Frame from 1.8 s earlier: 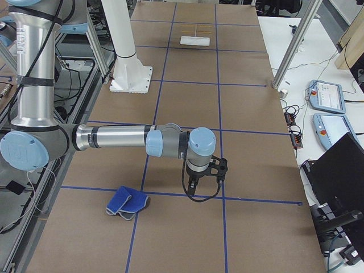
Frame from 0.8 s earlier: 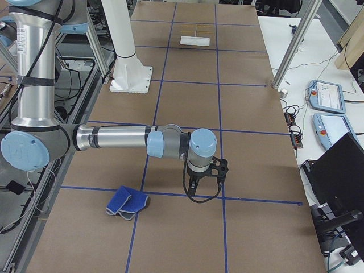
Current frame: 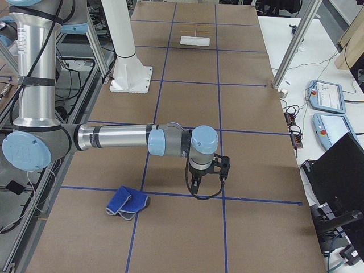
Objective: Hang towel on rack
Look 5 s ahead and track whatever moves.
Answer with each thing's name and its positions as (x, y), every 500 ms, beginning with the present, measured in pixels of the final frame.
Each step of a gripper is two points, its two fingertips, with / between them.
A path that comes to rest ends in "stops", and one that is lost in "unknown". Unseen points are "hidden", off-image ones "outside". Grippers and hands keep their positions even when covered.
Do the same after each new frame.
robot's right gripper: (198, 170)/(195, 189) (199, 167)/(196, 186) (189, 167)/(186, 186) (172, 169)/(167, 188) (153, 176)/(148, 196) (143, 183)/(138, 202) (143, 189)/(137, 207) (137, 190)/(130, 209) (130, 188)/(123, 207) (132, 186)/(126, 203) (135, 187)/(130, 204)

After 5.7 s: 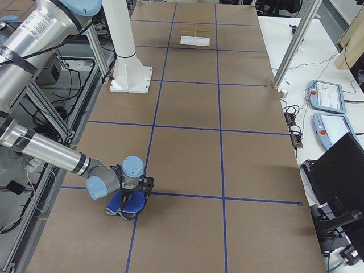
blue towel: (127, 202) (127, 203) (127, 203) (128, 202) (132, 197) (151, 180) (170, 161) (186, 137) (198, 117) (204, 101) (200, 89)
robot's left gripper: outside outside outside outside outside outside outside outside outside (226, 6)/(229, 10) (225, 26)/(230, 29)
robot's right gripper: (129, 186)/(124, 204) (126, 188)/(122, 206) (126, 192)/(123, 203) (125, 195)/(125, 195) (130, 185)/(130, 186) (147, 170)/(147, 171) (171, 153)/(171, 153) (194, 127)/(194, 127) (206, 105)/(206, 105) (209, 86)/(209, 86) (205, 69)/(205, 69)

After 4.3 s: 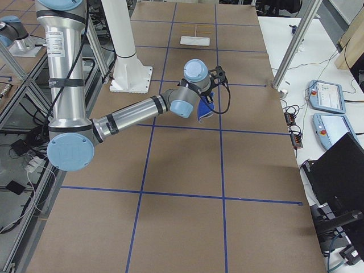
blue towel: (205, 106) (202, 94) (198, 82) (194, 70) (192, 67) stops
robot's left gripper: outside/(225, 1) (226, 18)/(230, 22) (224, 34)/(230, 36) (216, 50)/(223, 52) (208, 58)/(214, 60) (202, 63)/(208, 64) (200, 63)/(206, 65) (200, 65)/(203, 66) (198, 66)/(200, 66) stops
robot's right gripper: (208, 95)/(208, 96) (207, 74)/(208, 74) (202, 65)/(202, 65) (196, 59)/(196, 59) (194, 55)/(194, 56) stops

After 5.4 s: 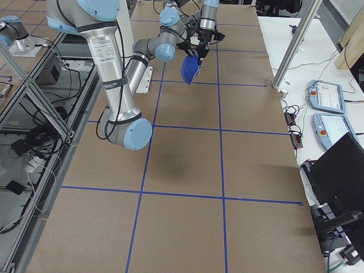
blue towel: (191, 68) (195, 59) (199, 50) (201, 42) (200, 34) (200, 27) (199, 27) (199, 26) (199, 26) (199, 30) (199, 32)
robot's left gripper: (199, 66)/(199, 66) (202, 65)/(202, 65) (204, 55)/(205, 55) (207, 38)/(207, 38) (208, 26)/(208, 26) (205, 22)/(205, 22) (201, 17)/(201, 17) (199, 16)/(199, 16) (200, 18)/(201, 18) (201, 15)/(205, 19) (206, 7)/(208, 12)
robot's right gripper: (191, 56)/(191, 57) (183, 63)/(189, 70) (188, 76)/(193, 89) (194, 102)/(198, 114) (199, 112)/(202, 126) (198, 118)/(198, 132) (199, 118)/(199, 133) (200, 117)/(199, 132) (200, 116)/(199, 131) (201, 116)/(200, 132) (202, 118)/(201, 135)

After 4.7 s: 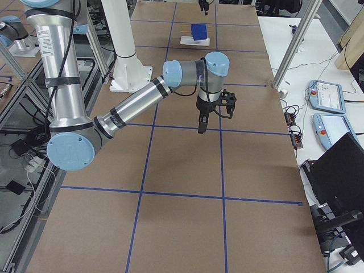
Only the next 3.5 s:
robot's left gripper: (203, 13)/(206, 17) (209, 2)/(209, 7) outside outside outside stops
robot's right gripper: (202, 117)/(201, 133) (202, 121)/(202, 137) (205, 135)/(205, 153) (198, 170)/(197, 190) (192, 183)/(188, 204) (198, 176)/(193, 197) stops

